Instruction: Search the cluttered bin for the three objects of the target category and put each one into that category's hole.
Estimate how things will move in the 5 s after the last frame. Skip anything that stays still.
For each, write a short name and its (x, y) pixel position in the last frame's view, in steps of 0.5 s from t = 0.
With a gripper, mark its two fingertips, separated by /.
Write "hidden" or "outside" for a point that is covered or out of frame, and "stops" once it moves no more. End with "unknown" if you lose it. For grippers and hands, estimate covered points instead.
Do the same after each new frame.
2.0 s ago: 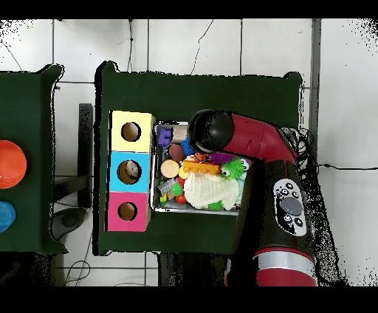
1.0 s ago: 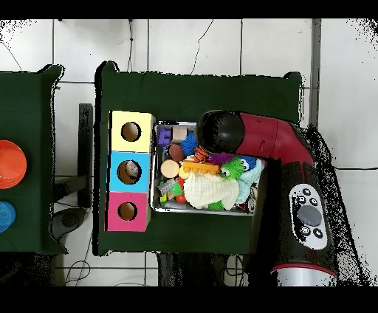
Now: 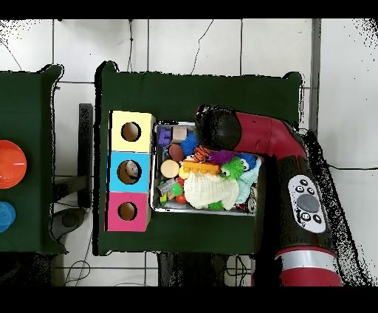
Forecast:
robot gripper: (209, 128)/(226, 130) (210, 130)/(226, 132) (204, 132)/(221, 134) (198, 135)/(215, 137) (199, 139)/(216, 141) (206, 144)/(222, 146) (208, 144)/(224, 148) (203, 143)/(220, 147) (201, 142)/(218, 147) (201, 140)/(217, 145) (202, 137)/(218, 142)

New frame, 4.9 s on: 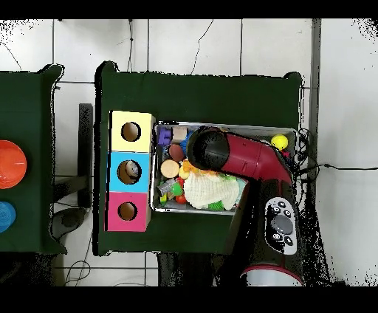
robot gripper: (201, 138)/(218, 143) (202, 133)/(218, 138) (203, 131)/(220, 136) (206, 131)/(222, 135) (206, 131)/(223, 136) (203, 131)/(219, 135) (201, 132)/(217, 135) (200, 132)/(216, 136) stops

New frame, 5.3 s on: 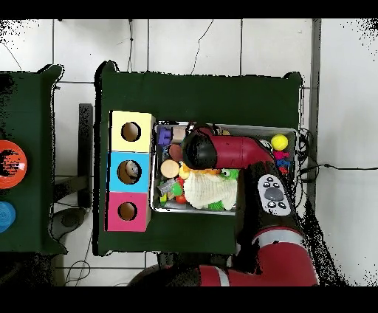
robot gripper: (194, 133)/(210, 136) (185, 133)/(202, 136) (188, 131)/(205, 135) (198, 130)/(214, 136) (201, 132)/(217, 139) (200, 138)/(216, 145) (201, 138)/(216, 145) (199, 135)/(214, 143) (198, 134)/(213, 141) stops

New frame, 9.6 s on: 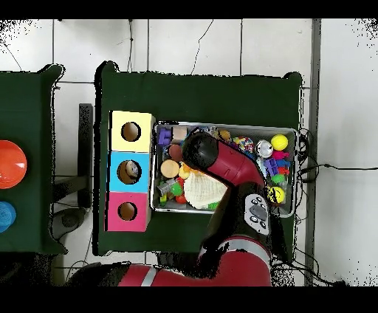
grey spotted plush toy: (208, 134) (208, 134) (208, 133) (210, 134) (210, 134) (204, 136) (186, 139) (186, 136) (190, 133) (179, 144) (158, 161)
robot gripper: (198, 134)/(211, 142) (197, 133)/(211, 141) (199, 133)/(209, 139) (203, 134)/(210, 138) (204, 135)/(210, 139) (196, 137)/(202, 141) (179, 140)/(185, 144) (178, 136)/(185, 140) (181, 134)/(187, 139) (170, 144)/(176, 150) (149, 159)/(155, 165)

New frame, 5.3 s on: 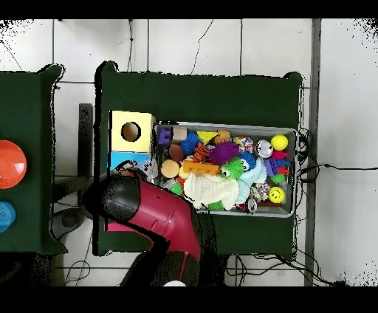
grey spotted plush toy: (145, 169) (157, 155) (162, 147) (146, 156) (119, 176) (124, 173) (129, 169) (131, 166) (139, 165) (138, 166) (136, 168)
robot gripper: (135, 168)/(141, 173) (147, 154)/(153, 160) (154, 147)/(160, 153) (137, 157)/(143, 162) (110, 175)/(116, 180) (116, 171)/(121, 177) (120, 168)/(126, 173) (122, 164)/(128, 169) (126, 164)/(133, 171) (121, 163)/(135, 176) (118, 166)/(131, 179)

